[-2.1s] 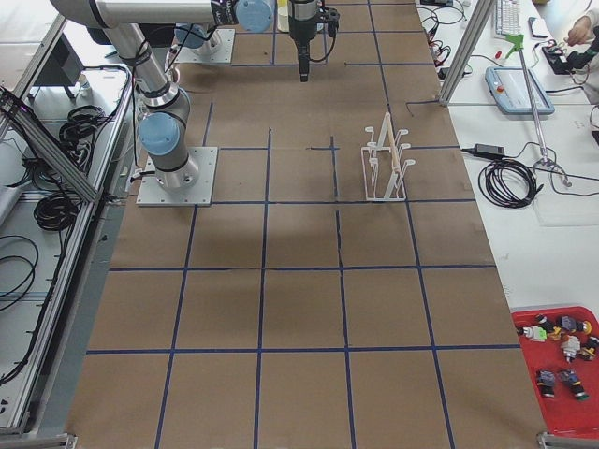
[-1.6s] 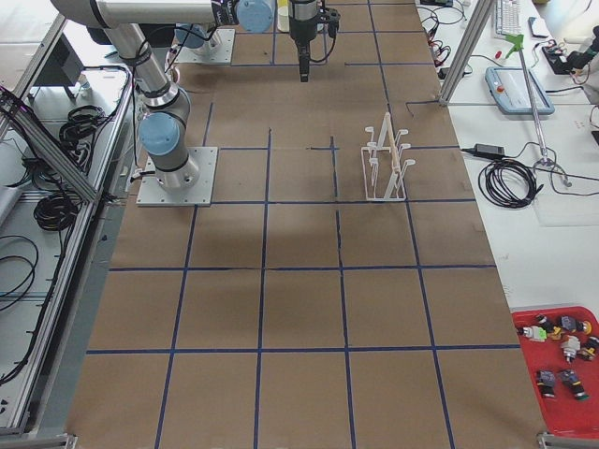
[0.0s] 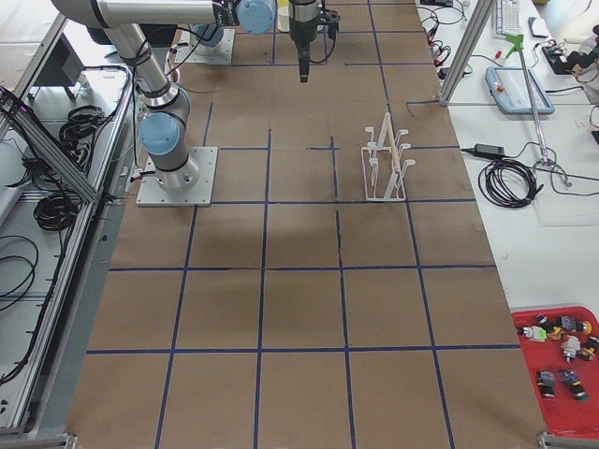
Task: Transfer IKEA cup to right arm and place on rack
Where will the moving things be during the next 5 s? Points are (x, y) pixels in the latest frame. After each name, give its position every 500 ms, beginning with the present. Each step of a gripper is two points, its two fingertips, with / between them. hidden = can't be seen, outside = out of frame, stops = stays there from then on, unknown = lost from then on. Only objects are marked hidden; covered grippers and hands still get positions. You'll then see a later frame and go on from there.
robot's left gripper: outside (315, 0)/(313, 10) (313, 10)/(312, 20) (312, 17)/(312, 27) (313, 19)/(313, 28) (313, 23)/(313, 24) (316, 6)/(316, 6) outside outside (365, 5)/(365, 5) (357, 24)/(357, 24)
robot's right gripper: (304, 63)/(304, 82) (304, 63)/(304, 82) (304, 63)/(304, 82) (304, 63)/(304, 82) (304, 63)/(304, 81) (304, 63)/(305, 81) (305, 63)/(305, 81) (315, 51)/(316, 72) (331, 41)/(334, 66) (347, 35)/(344, 63) (351, 26)/(343, 52)

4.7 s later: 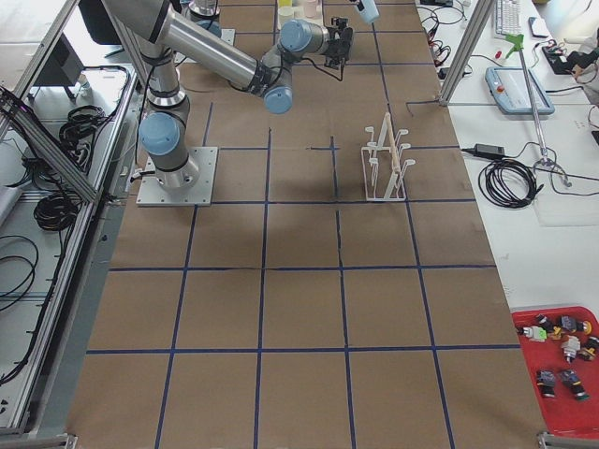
light blue cup: (368, 9) (362, 14) (355, 19) (350, 24) (351, 25) (351, 27) (351, 32) (352, 34) (352, 35) (353, 35) (357, 37)
robot's left gripper: (363, 12)/(363, 12) (353, 31)/(352, 31) (341, 33)/(340, 33) (342, 26)/(342, 26) stops
robot's right gripper: (349, 32)/(344, 60) (352, 20)/(344, 46) (352, 18)/(344, 42) (354, 37)/(343, 58) (360, 40)/(350, 61) (358, 37)/(347, 58) (356, 29)/(346, 49) (359, 28)/(349, 49) (359, 25)/(349, 46) stops

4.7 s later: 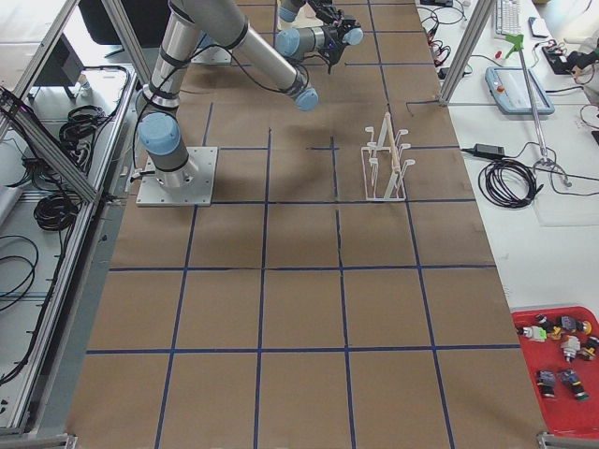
light blue cup: (353, 35) (359, 38) (365, 42) (373, 48) (389, 68) (402, 87) (408, 102) (410, 112) (411, 121) (409, 126) (406, 133)
robot's left gripper: (344, 30)/(343, 30) (348, 28)/(342, 28) (352, 21)/(337, 21) (352, 9)/(340, 8) (361, 3)/(355, 2) (361, 2)/(362, 6) outside/(344, 5) outside outside outside outside
robot's right gripper: (360, 27)/(352, 43) (360, 26)/(353, 42) (364, 26)/(358, 42) (380, 39)/(375, 57) (399, 64)/(397, 84) (411, 81)/(412, 98) (415, 94)/(416, 109) (419, 106)/(420, 122) (417, 111)/(418, 126) (415, 114)/(416, 130) (412, 112)/(413, 133)

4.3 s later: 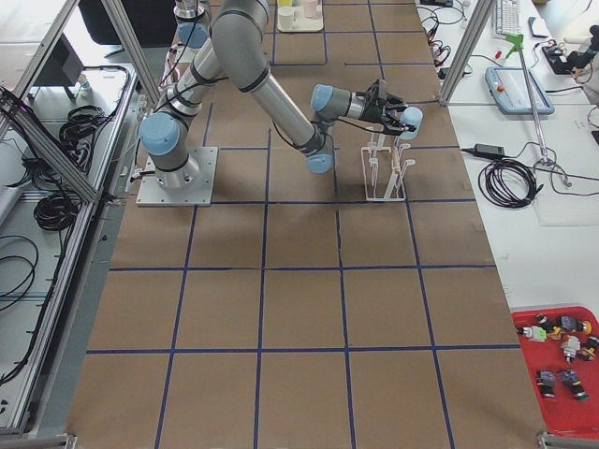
light blue cup: (410, 123) (407, 130) (405, 137) stops
robot's left gripper: outside outside outside outside (284, 6)/(284, 15) (286, 13)/(286, 23) (286, 19)/(286, 28) (286, 22)/(286, 26) (287, 12)/(287, 13) outside outside
robot's right gripper: (416, 113)/(417, 128) (414, 115)/(415, 131) (413, 111)/(413, 132) (415, 95)/(417, 117) (406, 45)/(414, 66) (393, 26)/(406, 46) (390, 15)/(395, 44) (387, 11)/(388, 40) (385, 17)/(382, 44) (381, 24)/(375, 50) (377, 22)/(371, 48)

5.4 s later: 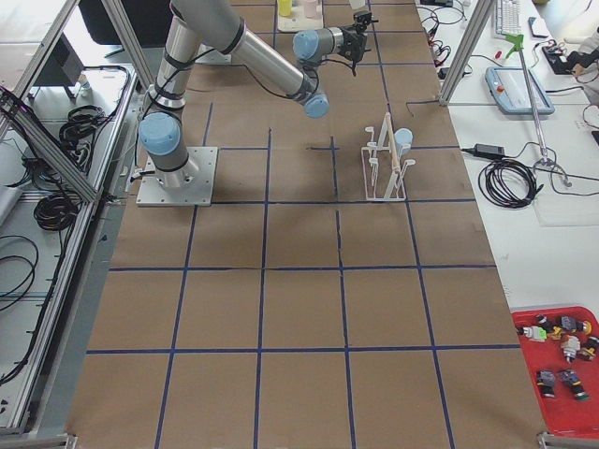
white cup: (357, 0) (366, 4) (375, 8) (370, 13) (364, 18) (360, 23) (361, 30) stops
robot's left gripper: outside (369, 6)/(369, 6) (369, 11)/(369, 11) (355, 24)/(354, 25) (348, 28)/(348, 29) (353, 28)/(352, 28) stops
robot's right gripper: (377, 23)/(370, 48) (377, 24)/(370, 50) (375, 25)/(366, 50) (374, 23)/(364, 46) (378, 27)/(368, 49) (372, 33)/(362, 54) (367, 35)/(356, 55) (368, 28)/(356, 47) stops

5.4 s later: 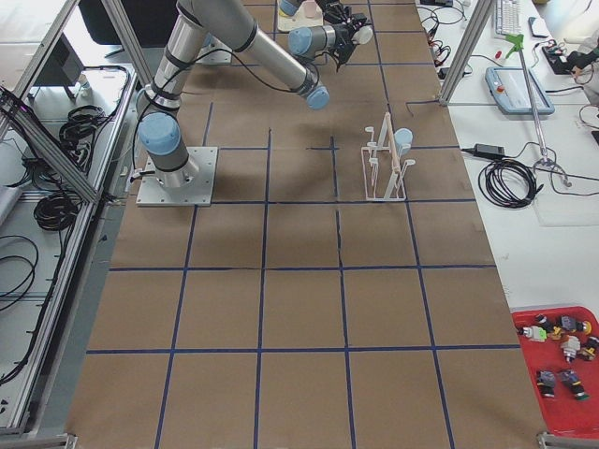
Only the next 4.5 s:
white cup: (362, 33) (362, 33) (364, 33) (365, 34) (378, 46) (397, 63) (409, 79) (420, 104) (424, 125) (424, 145)
robot's left gripper: (352, 31)/(351, 31) (352, 31)/(351, 31) (355, 28)/(349, 29) (357, 17)/(342, 20) (347, 3)/(336, 7) outside outside outside outside outside
robot's right gripper: (370, 24)/(359, 42) (369, 25)/(361, 40) (369, 25)/(361, 40) (371, 25)/(363, 39) (387, 35)/(379, 52) (402, 56)/(400, 76) (416, 71)/(419, 89) (428, 96)/(433, 113) (429, 122)/(435, 138) (430, 136)/(435, 153)

